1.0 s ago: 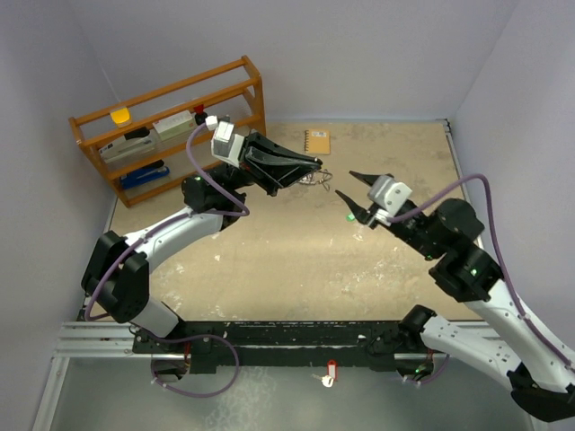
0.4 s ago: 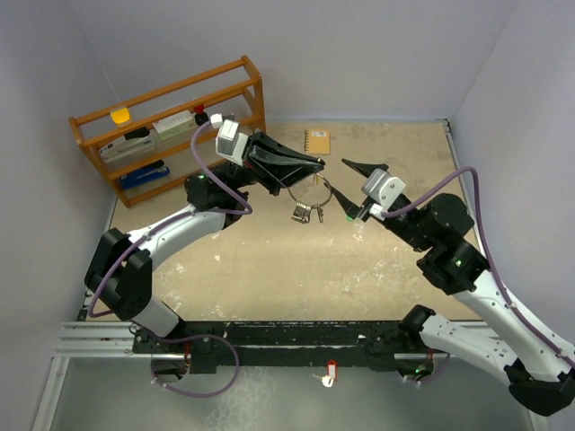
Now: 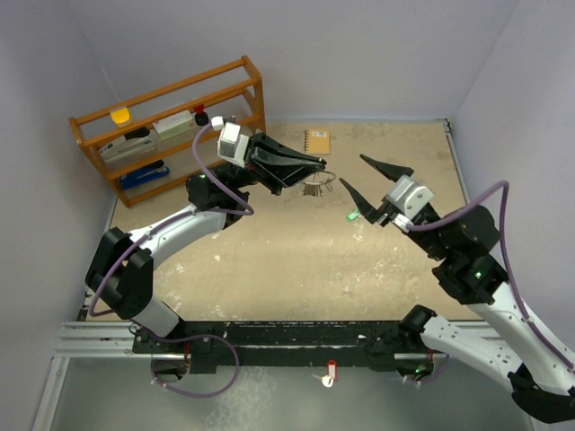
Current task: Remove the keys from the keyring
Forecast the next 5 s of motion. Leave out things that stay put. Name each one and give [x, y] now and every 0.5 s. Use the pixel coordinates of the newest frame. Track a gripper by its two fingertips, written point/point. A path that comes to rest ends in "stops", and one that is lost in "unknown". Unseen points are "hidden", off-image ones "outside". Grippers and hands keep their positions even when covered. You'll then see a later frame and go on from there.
large metal keyring with clips: [317, 181] [315, 184] [315, 186] [314, 184] [312, 184] [318, 175] [323, 172] [325, 165] [326, 163] [310, 175] [284, 198]
key with yellow tag: hidden hidden hidden hidden hidden hidden [321, 157] [329, 197] [318, 213] stops
robot's left gripper: [324, 162]/[323, 164] [324, 161]/[324, 162] [327, 161]/[327, 162] [328, 158]/[327, 161] [325, 156]/[325, 158] [323, 157]/[322, 161] [318, 150]/[321, 172] [312, 164]/[312, 165] [301, 147]/[308, 158] [297, 155]/[304, 165] [233, 170]/[243, 172]
robot's right gripper: [340, 176]/[358, 155] [328, 178]/[343, 156] [320, 176]/[327, 166] [321, 166]/[321, 166] [318, 166]/[321, 162] [316, 163]/[316, 162] [328, 162]/[328, 162] [332, 155]/[333, 155] [332, 155]/[332, 155] [320, 159]/[321, 159] [293, 183]/[293, 183]

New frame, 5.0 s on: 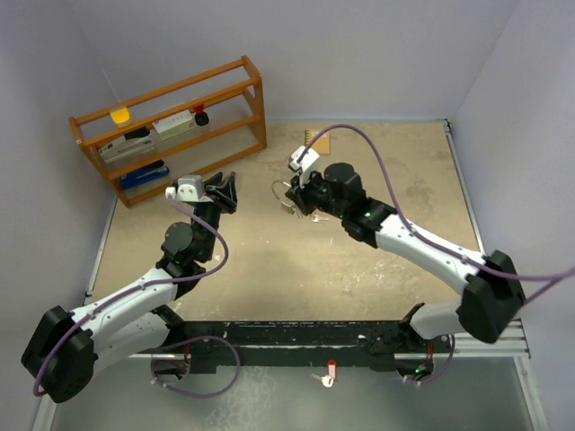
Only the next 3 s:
large metal keyring with clips: [285, 197] [266, 223] [255, 223] [259, 224] stops
robot's left gripper: [223, 171]/[233, 172] [222, 176]/[233, 176] [222, 177]/[236, 177] [224, 177]/[240, 176] [221, 175]/[240, 174] [212, 183]/[235, 180] [209, 186]/[233, 182]
robot's right gripper: [287, 193]/[287, 193] [262, 220]/[262, 220] [260, 221]/[262, 220] [266, 201]/[275, 193] [320, 168]/[345, 158] [380, 193]/[411, 196] [404, 193]/[435, 206]

